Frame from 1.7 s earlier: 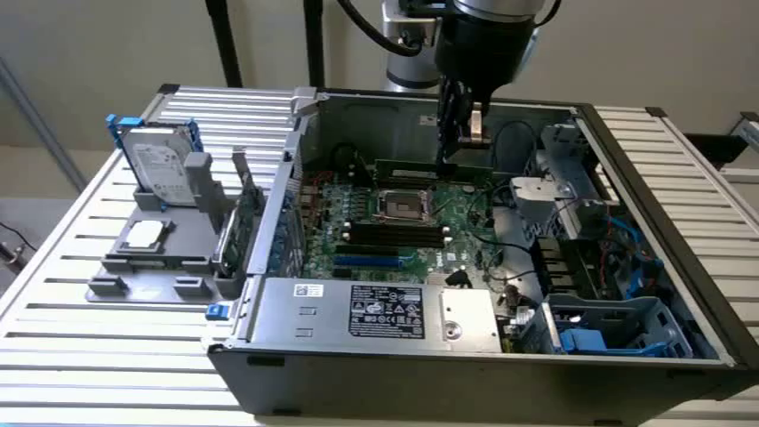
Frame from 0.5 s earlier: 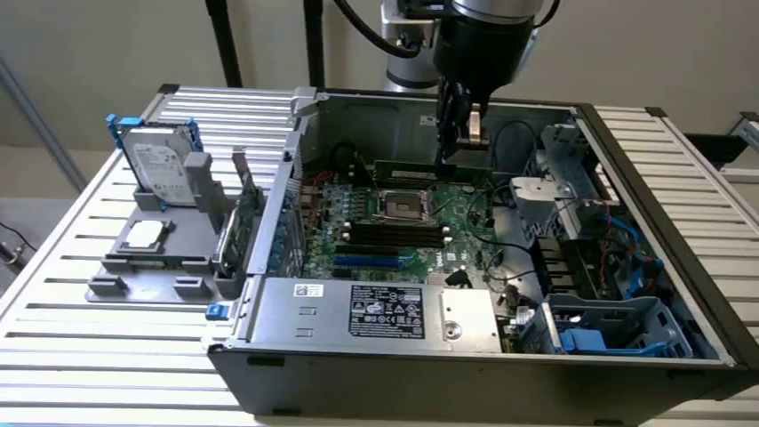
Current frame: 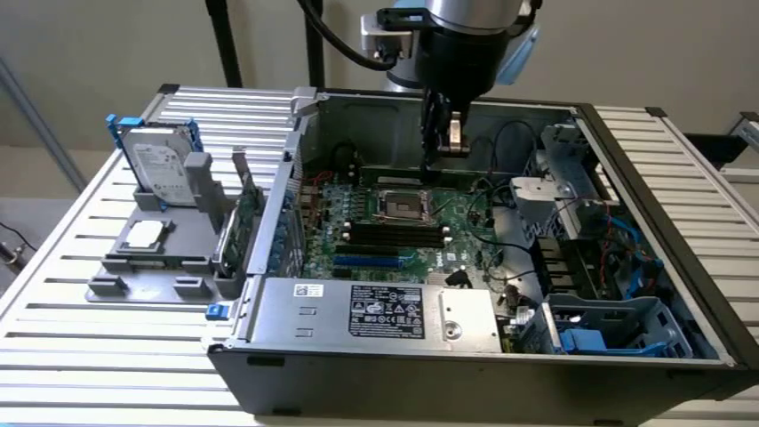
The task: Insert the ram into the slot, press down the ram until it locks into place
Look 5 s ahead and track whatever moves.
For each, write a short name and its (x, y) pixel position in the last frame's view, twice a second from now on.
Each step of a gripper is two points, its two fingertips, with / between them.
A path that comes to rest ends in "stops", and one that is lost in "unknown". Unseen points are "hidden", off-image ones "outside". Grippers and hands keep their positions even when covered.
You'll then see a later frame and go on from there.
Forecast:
green RAM stick: (419, 178) (408, 183) (401, 184) (398, 181) (399, 181) (400, 184) (400, 188) (401, 191) (400, 194) (400, 197) (399, 200)
gripper: (430, 166)/(430, 168) (420, 171)/(420, 172) (413, 174)/(413, 176) (411, 171)/(411, 172) (410, 170)/(410, 171) (410, 173)/(410, 174) (411, 177)/(411, 179) (410, 180)/(410, 182) (410, 183)/(410, 185) (409, 186)/(409, 187) (408, 189)/(408, 191)

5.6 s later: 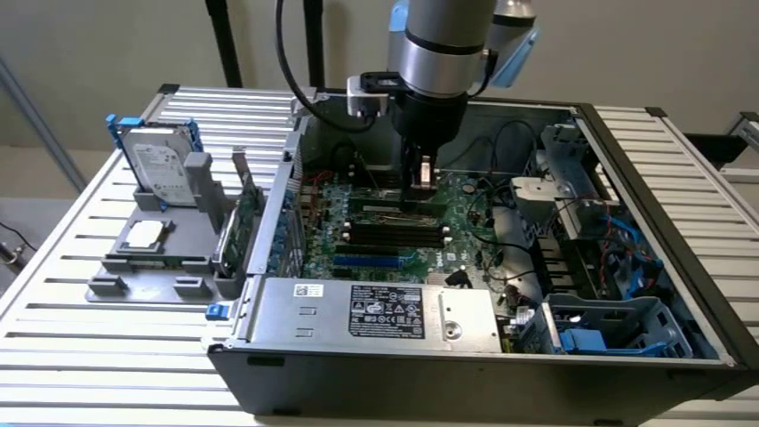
green RAM stick: (398, 208) (397, 212) (397, 217) (397, 220) (397, 222) stops
gripper: (407, 196)/(407, 197) (406, 201)/(406, 202) (405, 204)/(406, 206) (406, 207)/(407, 208) (406, 209)/(406, 210) (406, 211)/(406, 212) stops

